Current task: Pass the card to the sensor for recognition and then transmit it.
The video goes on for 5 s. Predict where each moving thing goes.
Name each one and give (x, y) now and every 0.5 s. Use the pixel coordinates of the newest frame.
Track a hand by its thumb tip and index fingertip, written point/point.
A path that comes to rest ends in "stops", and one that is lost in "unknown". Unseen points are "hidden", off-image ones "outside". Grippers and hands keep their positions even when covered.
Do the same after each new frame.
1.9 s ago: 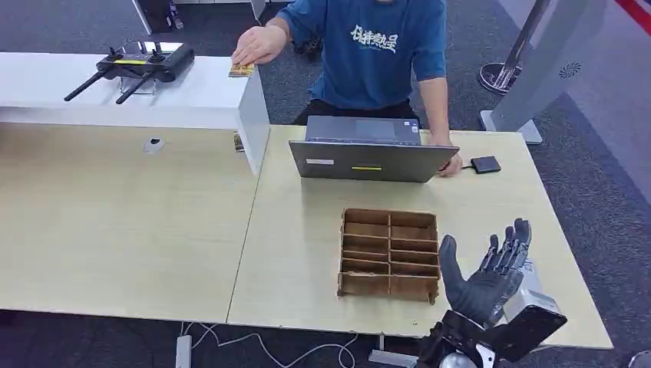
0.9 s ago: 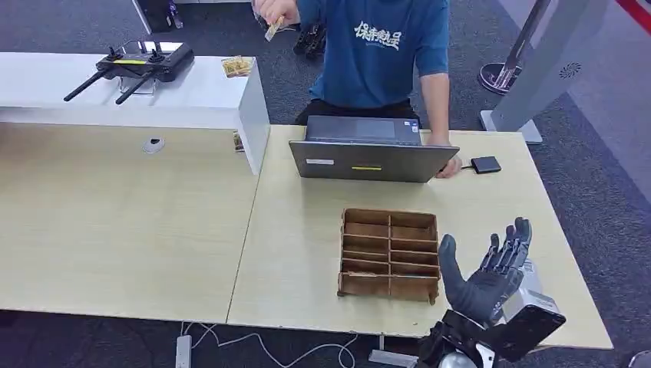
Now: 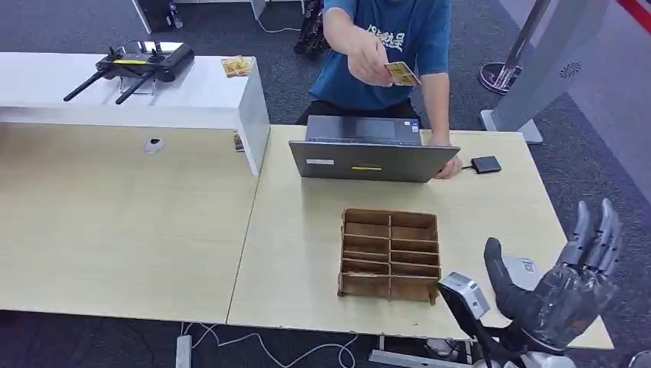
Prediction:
yellow card: (402, 74) (423, 82) (424, 91) (419, 97) (395, 108) (409, 100) hidden hidden hidden hidden (448, 68)
human hand on the left: (387, 67)/(390, 82) (408, 75)/(411, 90) (413, 80)/(406, 88) (408, 85)/(400, 93) (382, 94)/(376, 103) (388, 94)/(381, 106) (396, 85)/(389, 96) (405, 77)/(398, 85) (410, 71)/(403, 79) (413, 66)/(406, 76) (416, 62)/(409, 72)
robot hand: (492, 240)/(583, 202) (496, 240)/(588, 204) (483, 224)/(569, 186) (436, 149)/(481, 99) (412, 130)/(450, 78) (419, 107)/(458, 34) (426, 105)/(465, 27) (433, 102)/(471, 20) (438, 94)/(471, 24) (443, 81)/(465, 36) (448, 68)/(459, 48)

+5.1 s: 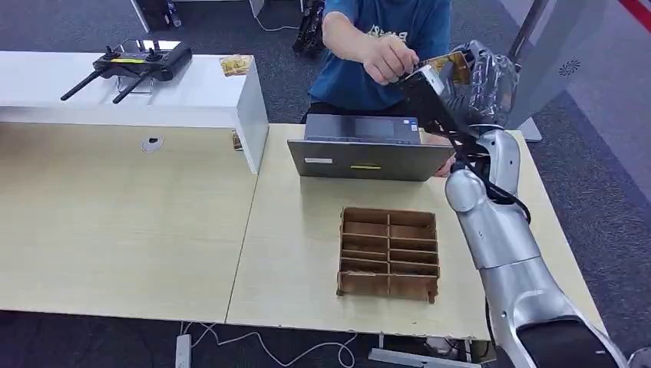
yellow card: (448, 68) (446, 71) (468, 74) (469, 76) (480, 101) (501, 139) (521, 167) (541, 191) (563, 208) (575, 225) (588, 242)
human hand on the left: (417, 61)/(410, 71) (300, 128)/(293, 139) (297, 141)/(290, 158) stops
robot hand: (449, 65)/(458, 50) (456, 65)/(469, 57) (480, 70)/(498, 69) (480, 71)/(498, 72) (493, 96)/(510, 99) (510, 135)/(527, 140) (529, 164)/(547, 169) (550, 188)/(568, 193) (572, 206)/(590, 214) (584, 224)/(603, 232) (597, 243)/(616, 250)

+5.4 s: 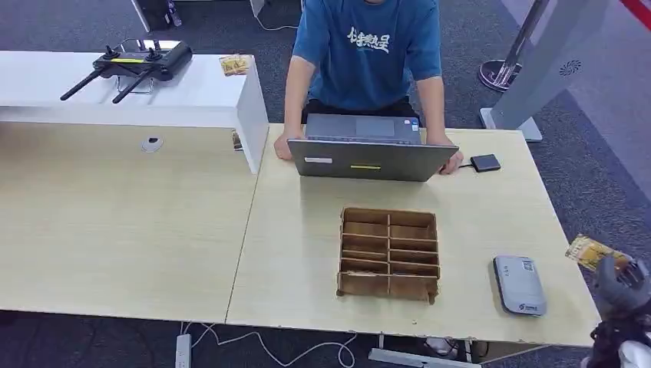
yellow card: (598, 256) (587, 263) (570, 264) (559, 262) (558, 267) (557, 273) (553, 277) (548, 280) (542, 284) stops
robot hand: (606, 257)/(626, 264) (595, 262)/(614, 269) (577, 263)/(595, 270) (564, 260)/(583, 265) (563, 265)/(583, 269) (562, 270)/(582, 274) (559, 275)/(578, 278) (555, 277)/(573, 279) (550, 279)/(568, 279) stops

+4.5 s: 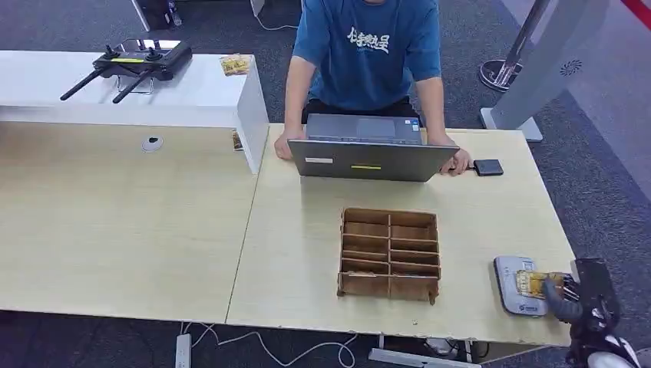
yellow card: (540, 285) (543, 285) (543, 282) (539, 278) (536, 268) (527, 240) (500, 187) (475, 144) (470, 108) (478, 74) (476, 55)
human hand on the left: (300, 140)/(292, 159) (300, 140)/(292, 159) (300, 140)/(292, 159) (300, 140)/(292, 159) (300, 140)/(292, 159) (304, 138)/(294, 152) (345, 122)/(337, 132) (419, 105)/(414, 117) (453, 98)/(447, 111) (467, 68)/(464, 85) (470, 50)/(467, 71)
human hand on the right: (440, 170)/(453, 174) (440, 170)/(451, 174) (440, 171)/(450, 175) (438, 171)/(448, 176) (437, 171)/(447, 176) (437, 171)/(446, 176) (437, 170)/(443, 176) stops
robot hand: (547, 281)/(566, 279) (549, 280)/(565, 277) (548, 276)/(562, 272) (544, 272)/(557, 264) (541, 264)/(553, 255) (530, 237)/(542, 225) (501, 183)/(513, 170) (475, 137)/(487, 125) (470, 102)/(483, 88) (479, 68)/(493, 53) (478, 48)/(492, 33)

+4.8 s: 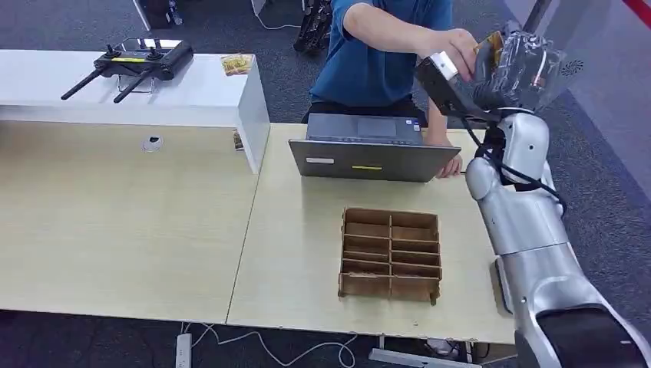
yellow card: (482, 53) (466, 58) (425, 34) (279, 15) (234, 53) (235, 65) stops
human hand on the left: (476, 50)/(474, 70) (461, 51)/(458, 72) (416, 30)/(416, 50) (280, 15)/(276, 23) (225, 35)/(218, 38) (225, 43)/(218, 45) outside outside outside outside outside
robot hand: (484, 47)/(498, 32) (469, 51)/(483, 36) (444, 76)/(481, 10) (436, 92)/(479, 17) (442, 100)/(490, 27) (455, 127)/(514, 61) (467, 164)/(537, 111) (472, 207)/(547, 163) (466, 239)/(536, 197) (451, 264)/(516, 223) (427, 275)/(488, 235)

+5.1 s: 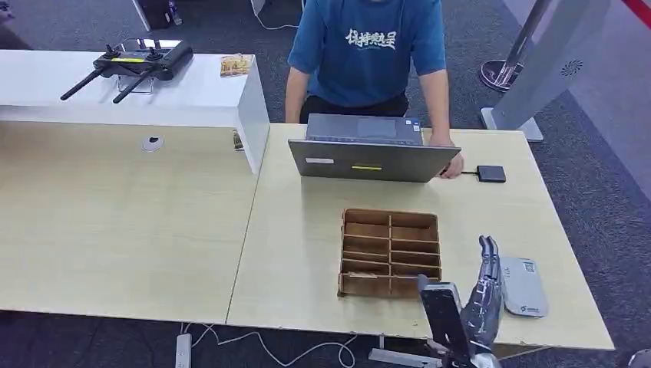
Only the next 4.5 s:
robot hand: (422, 277)/(482, 237) (422, 280)/(481, 242) (422, 285)/(480, 247) (425, 293)/(480, 252) (410, 303)/(450, 254) (394, 307)/(424, 255) (386, 292)/(409, 240) (398, 287)/(413, 234) (406, 290)/(417, 235) (424, 297)/(427, 238)

